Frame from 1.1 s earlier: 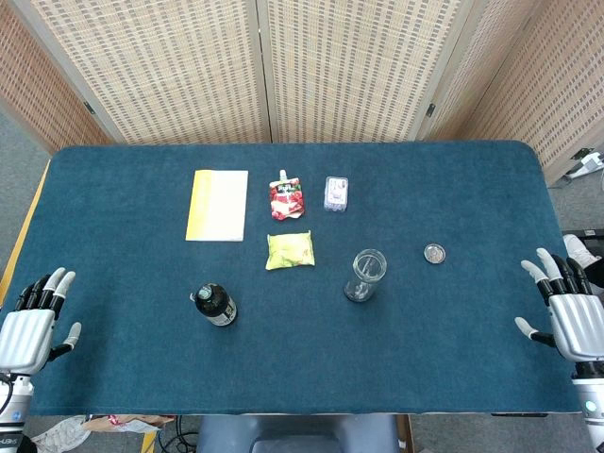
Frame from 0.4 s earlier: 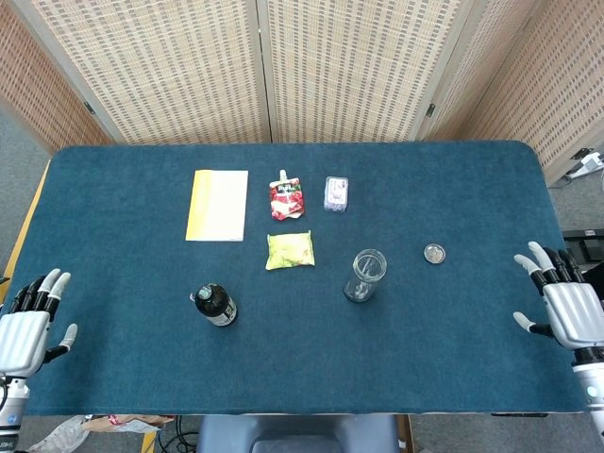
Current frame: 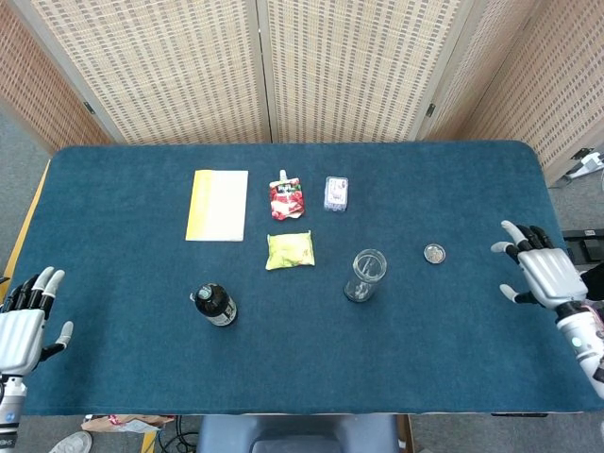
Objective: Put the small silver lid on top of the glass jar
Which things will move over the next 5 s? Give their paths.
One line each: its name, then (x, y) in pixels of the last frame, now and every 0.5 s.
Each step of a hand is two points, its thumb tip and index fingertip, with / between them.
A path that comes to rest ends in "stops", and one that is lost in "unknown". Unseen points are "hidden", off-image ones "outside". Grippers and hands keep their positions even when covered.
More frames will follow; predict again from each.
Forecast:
left robot hand: (70, 324)/(62, 272) (62, 321)/(51, 269) (58, 321)/(48, 269) (55, 320)/(42, 268) (53, 320)/(40, 268) (51, 319)/(37, 267) (50, 319)/(36, 267) (48, 318)/(34, 266) (47, 318)/(32, 266) (47, 318)/(32, 266) (51, 319)/(37, 267)
right robot hand: (502, 287)/(493, 248) (481, 269)/(469, 237) (470, 267)/(458, 240) (460, 265)/(450, 247) (450, 261)/(442, 245) (442, 258)/(435, 244) (440, 257)/(433, 247) (438, 256)/(433, 248) (435, 255)/(430, 246) (433, 254)/(429, 247) (429, 249)/(425, 241)

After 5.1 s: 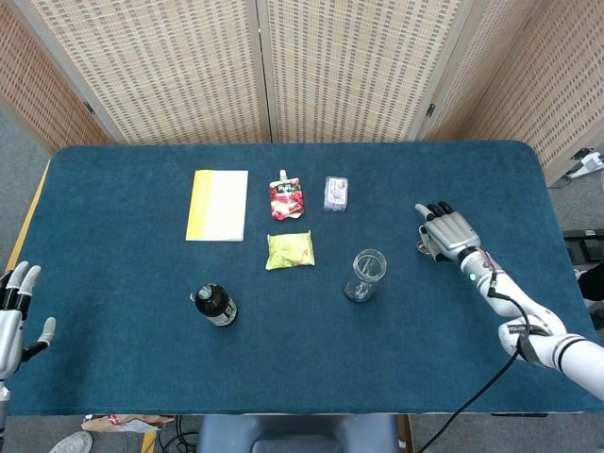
small silver lid: (427, 247) (413, 229) (396, 229) (382, 244) (375, 253) (371, 260) (370, 262) stops
left robot hand: (52, 319)/(39, 267) (56, 319)/(43, 267) (55, 319)/(42, 267) (54, 318)/(42, 267) (53, 319)/(41, 267) (53, 320)/(39, 268) (52, 320)/(39, 268) (52, 320)/(39, 268) (54, 320)/(42, 268) (61, 321)/(51, 269) (70, 321)/(63, 270)
right robot hand: (428, 247)/(424, 240) (415, 229)/(411, 222) (399, 229)/(394, 221) (385, 243)/(378, 235) (378, 253)/(370, 243) (373, 259)/(365, 248) (374, 262)/(364, 249) (385, 269)/(365, 247) (401, 280)/(377, 248) (478, 289)/(462, 252) (534, 305)/(531, 268)

